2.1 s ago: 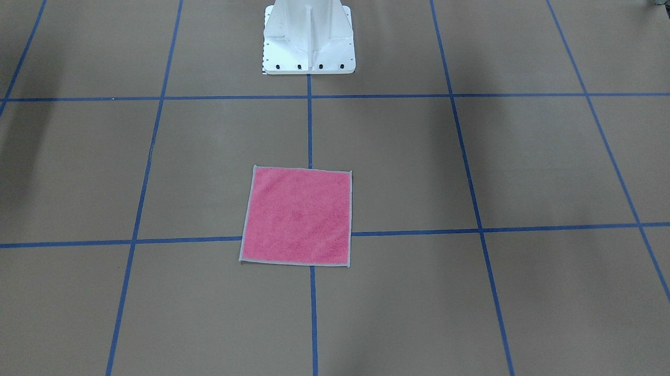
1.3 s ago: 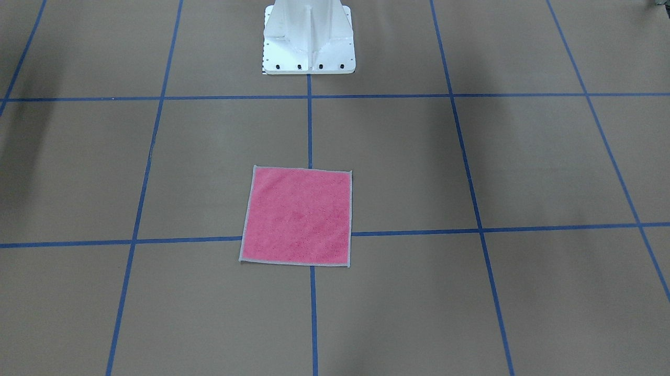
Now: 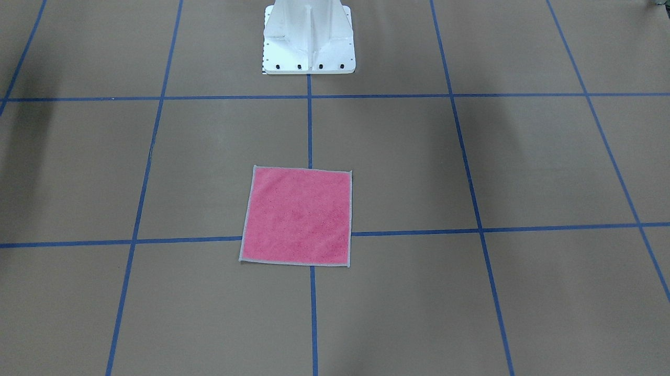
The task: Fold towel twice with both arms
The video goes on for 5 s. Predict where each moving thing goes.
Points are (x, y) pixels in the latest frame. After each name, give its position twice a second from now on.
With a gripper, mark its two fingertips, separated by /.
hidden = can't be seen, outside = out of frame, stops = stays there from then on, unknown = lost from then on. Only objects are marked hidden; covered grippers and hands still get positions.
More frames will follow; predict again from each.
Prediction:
robot's left gripper: outside (642, 158)/(603, 150) (557, 155)/(524, 153) (463, 153)/(430, 155) (413, 162)/(380, 167) (387, 175)/(355, 179) (367, 177)/(338, 180) (356, 181)/(336, 183) (353, 180)/(334, 183) (351, 180)/(337, 182) (349, 180)/(340, 181)
robot's right gripper: outside outside (30, 147)/outside (115, 163)/(83, 156) (191, 164)/(162, 153) (230, 155)/(199, 143) (239, 153)/(207, 141) stops

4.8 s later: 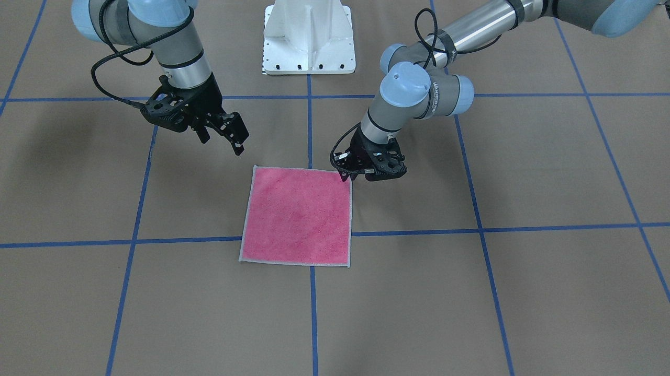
robot's right gripper: (240, 153)/(208, 142) (240, 153)/(208, 142) (240, 154)/(208, 143) (240, 154)/(208, 143) (241, 153)/(210, 142) (247, 157)/(216, 145) (257, 166)/(232, 152) (264, 174)/(246, 163) (265, 172)/(249, 162) (260, 170)/(255, 166) (258, 168)/(257, 167)

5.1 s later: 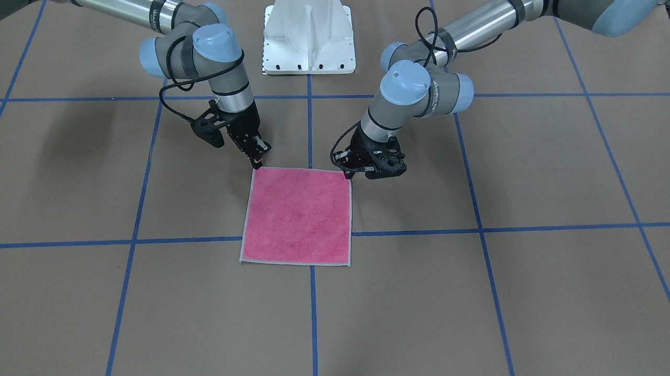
pink and grey towel: (298, 215) (302, 203) (306, 191) (307, 187) (307, 192) (307, 199) (307, 203) (307, 206) (308, 209) stops
robot's left gripper: (344, 179)/(344, 179) (343, 172)/(343, 172) (350, 149)/(350, 149) (351, 142)/(351, 142) (351, 153)/(351, 153) (352, 174)/(352, 174) (356, 187)/(356, 187) (353, 191)/(353, 191) (356, 200)/(356, 200) (360, 207)/(360, 207) (362, 211)/(362, 211)
robot's right gripper: (258, 168)/(257, 167) (258, 166)/(258, 166) (254, 153)/(254, 153) (254, 144)/(254, 144) (252, 153)/(252, 153) (251, 166)/(251, 166) (247, 179)/(247, 179) (250, 186)/(250, 186) (248, 194)/(248, 193) (255, 201)/(255, 201) (259, 206)/(258, 206)

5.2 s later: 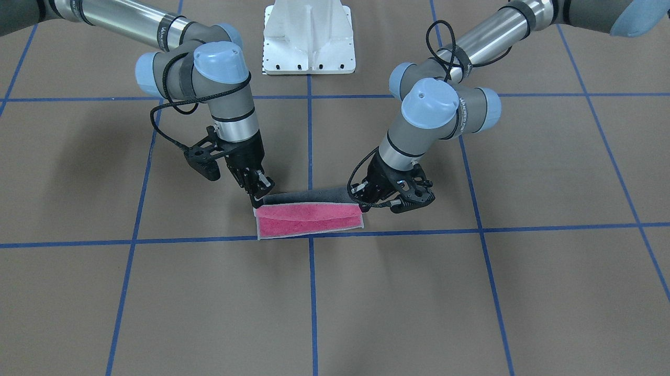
robot's left gripper: (361, 214)/(361, 214) (362, 221)/(362, 221) (376, 229)/(357, 235) (383, 225)/(349, 234) (377, 216)/(342, 221) (378, 209)/(346, 213) (368, 199)/(340, 204) (361, 199)/(341, 204) (359, 199)/(342, 203) (359, 199)/(344, 203) (354, 201)/(348, 202)
robot's right gripper: (258, 207)/(258, 207) (254, 211)/(254, 211) (251, 231)/(239, 220) (254, 234)/(227, 216) (231, 226)/(197, 214) (177, 224)/(136, 221) (124, 221)/(79, 225) (118, 221)/(73, 225) stops

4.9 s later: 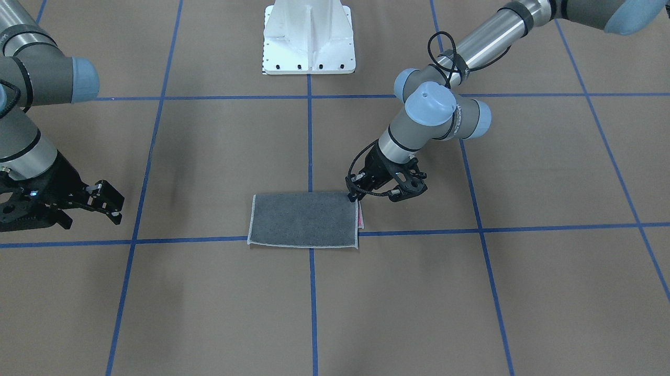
pink and grey towel: (304, 219) (305, 218) (306, 217) (312, 215) (318, 211) (325, 207) (324, 206) (318, 207) (312, 208) stops
robot's left gripper: (354, 201)/(348, 202) (354, 200)/(348, 201) (351, 199)/(350, 199) (364, 190)/(364, 190) (377, 181)/(376, 181) (356, 182)/(355, 182) (327, 186)/(326, 186) (305, 189)/(304, 189) (295, 191)/(294, 191) (291, 188)/(290, 188) (287, 187)/(287, 187)

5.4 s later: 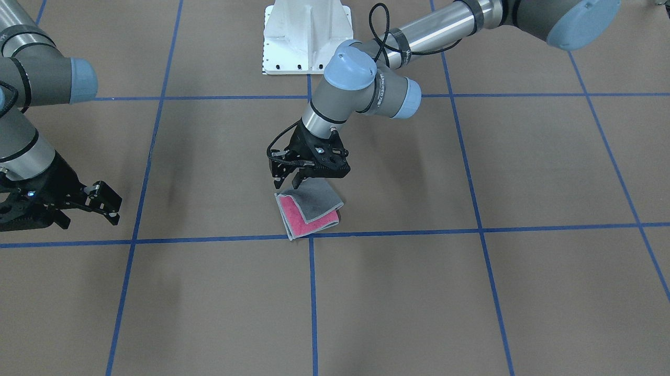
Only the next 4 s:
robot's left gripper: (288, 189)/(275, 189) (300, 185)/(264, 184) (340, 163)/(298, 163) (439, 148)/(393, 144) (552, 160)/(501, 151) (647, 156)/(594, 145) outside/(663, 128) outside outside
robot's right gripper: (117, 222)/(71, 225) (113, 223)/(67, 227) (58, 224)/(7, 229) outside outside outside outside outside outside

